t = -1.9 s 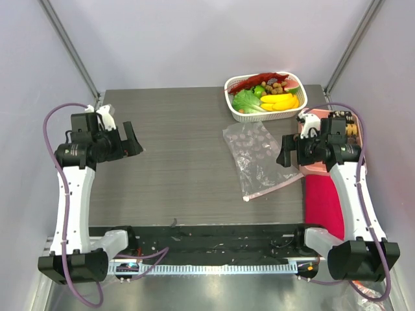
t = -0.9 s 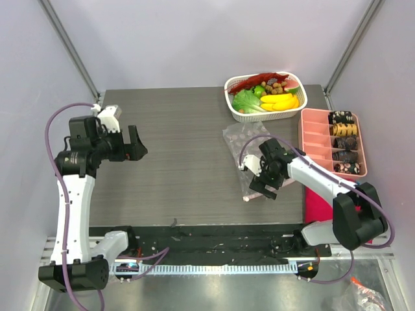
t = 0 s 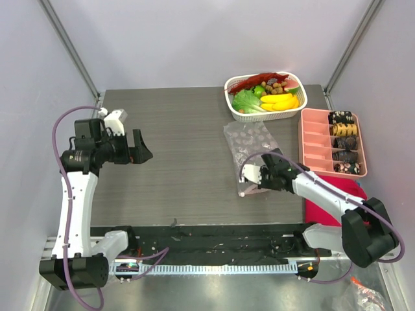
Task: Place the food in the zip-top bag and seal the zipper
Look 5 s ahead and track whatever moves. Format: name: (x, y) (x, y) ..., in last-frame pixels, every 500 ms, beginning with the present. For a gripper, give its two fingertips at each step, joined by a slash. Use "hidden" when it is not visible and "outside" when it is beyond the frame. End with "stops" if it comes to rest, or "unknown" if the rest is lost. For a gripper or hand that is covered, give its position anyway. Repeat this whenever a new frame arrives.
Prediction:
clear dotted zip-top bag: (256, 157) (223, 140) (199, 135) (183, 141) (173, 144) (170, 144) (172, 141) (176, 136) (190, 143) (201, 150) (199, 150)
robot's left gripper: (131, 154)/(152, 154) (134, 148)/(154, 147) (135, 143)/(154, 142) (133, 127)/(152, 125) (148, 128)/(165, 128) (172, 128)/(187, 132) (177, 134)/(183, 136) (152, 129)/(152, 129) (165, 130)/(175, 131) (174, 126)/(184, 129) (177, 131)/(186, 134)
robot's right gripper: (271, 182)/(271, 182) (230, 141)/(230, 141) (205, 140)/(205, 140) (183, 124)/(183, 124) (191, 140)/(191, 140) (189, 141)/(189, 141) (187, 136)/(187, 136) (204, 134)/(204, 134) (196, 135)/(196, 135) (191, 133)/(191, 133) (190, 133)/(190, 133)

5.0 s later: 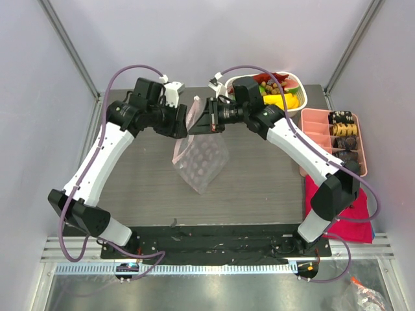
clear dotted zip-top bag: (200, 150) (186, 146) (191, 143) (185, 142) (184, 142) (187, 140) stops
robot's left gripper: (176, 131)/(187, 134) (157, 131)/(157, 131) (157, 129)/(163, 129) (178, 124)/(187, 127) (178, 129)/(187, 132) (168, 126)/(168, 126) (173, 136)/(173, 136) (177, 134)/(177, 134) stops
robot's right gripper: (190, 133)/(190, 133) (214, 135)/(214, 135) (213, 137)/(213, 137) (198, 136)/(198, 136) (195, 134)/(195, 134) (210, 128)/(210, 128) (211, 131)/(219, 133) (246, 81)/(261, 74) (240, 94)/(247, 80) (237, 93)/(240, 80) (237, 95)/(237, 82)

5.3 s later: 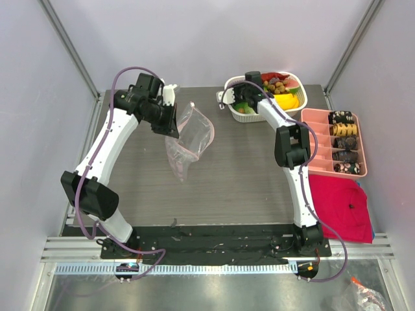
clear dotted zip-top bag: (188, 140) (188, 140) (188, 140) (188, 140) (188, 140) (188, 137) (187, 133) (183, 134) (184, 137) (185, 140) (182, 146)
red toy lobster: (261, 81) (259, 78) (257, 73) (257, 70) (266, 49) (256, 53) (230, 81) (215, 94) (210, 94) (206, 100) (200, 109)
robot's left gripper: (178, 136)/(178, 136) (178, 136)/(178, 136) (178, 137)/(178, 137) (178, 137)/(178, 137) (178, 136)/(178, 136) (179, 132)/(179, 132) (182, 126)/(182, 126) (185, 122)/(185, 122) (185, 121)/(185, 121) (189, 118)/(189, 118) (190, 118)/(190, 118)
robot's right gripper: (236, 91)/(235, 86) (236, 90)/(235, 86) (236, 78)/(236, 74) (237, 68)/(238, 64) (254, 36)/(258, 32) (284, 20)/(291, 19) (248, 48)/(253, 49) (220, 72)/(226, 71) (222, 69)/(228, 68) (213, 82)/(218, 81) (207, 82)/(213, 82)

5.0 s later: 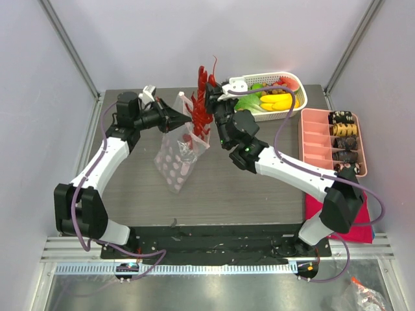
clear dotted zip-top bag: (182, 146) (187, 141) (176, 149) (176, 147) (175, 155) (184, 156) (200, 163) (210, 157) (209, 165) (205, 173) (205, 174)
red toy lobster: (200, 109) (198, 116) (189, 134) (185, 137) (181, 148) (185, 158) (199, 167) (208, 161) (208, 167) (205, 175) (205, 176)
robot's left gripper: (190, 118)/(190, 118) (191, 115)/(191, 115) (191, 117)/(191, 117) (190, 116)/(190, 116) (189, 113)/(189, 112) (195, 109)/(195, 109) (202, 120)/(202, 120) (208, 118)/(208, 118) (207, 140)/(207, 140) (206, 143)/(206, 143) (206, 144)/(206, 144)
robot's right gripper: (208, 83)/(214, 82) (208, 90)/(213, 90) (200, 110)/(205, 110) (204, 103)/(208, 104) (194, 124)/(198, 126) (199, 123)/(203, 122) (200, 144)/(202, 142) (206, 137)/(209, 134) (209, 147)/(217, 136) (228, 127)/(238, 118) (219, 136)/(227, 129)

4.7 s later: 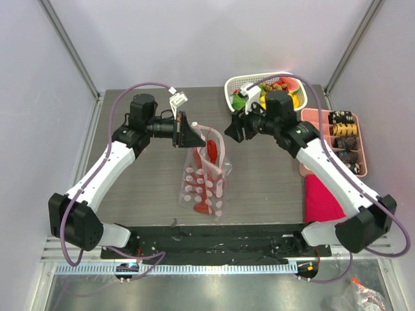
clear dotted zip-top bag: (205, 173) (204, 174) (207, 154) (208, 144) (205, 154) (205, 155) (204, 149) (199, 154) (190, 153) stops
red toy lobster: (205, 176) (204, 176) (211, 158) (213, 154) (206, 163) (205, 162) (206, 159) (197, 160) (187, 159) stops
robot's left gripper: (206, 143)/(206, 143) (206, 144)/(206, 144) (200, 141)/(200, 141) (192, 125)/(192, 125) (196, 127)/(196, 127) (191, 132)/(191, 132) (189, 135)/(190, 135) (194, 136)/(194, 136) (191, 129)/(191, 129) stops
robot's right gripper: (225, 132)/(235, 124) (217, 136)/(224, 130) (220, 131)/(220, 131) (229, 120)/(229, 120) (224, 132)/(224, 132) (231, 133)/(231, 133) (224, 132)/(224, 132) (225, 134)/(225, 134) (233, 127)/(245, 127) (267, 97)/(281, 88) (262, 100)/(268, 91)

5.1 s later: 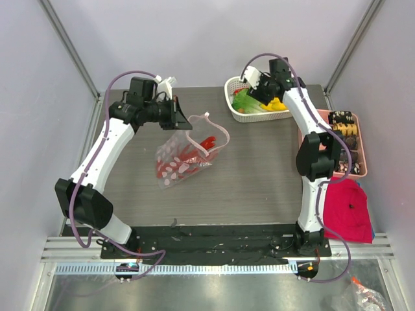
yellow banana bunch: (279, 102) (279, 102) (279, 103) (279, 102) (280, 98) (281, 93) (277, 89) (248, 95) (224, 126) (212, 135) (203, 139)
robot's right gripper: (260, 100)/(264, 89) (261, 104)/(265, 94) (263, 98)/(263, 97) (263, 95)/(263, 94) (266, 90)/(266, 89) (269, 82)/(270, 82) (267, 74)/(268, 73) (243, 88)/(244, 87) (224, 118)/(224, 117) (210, 122)/(210, 121) (199, 116)/(200, 116)

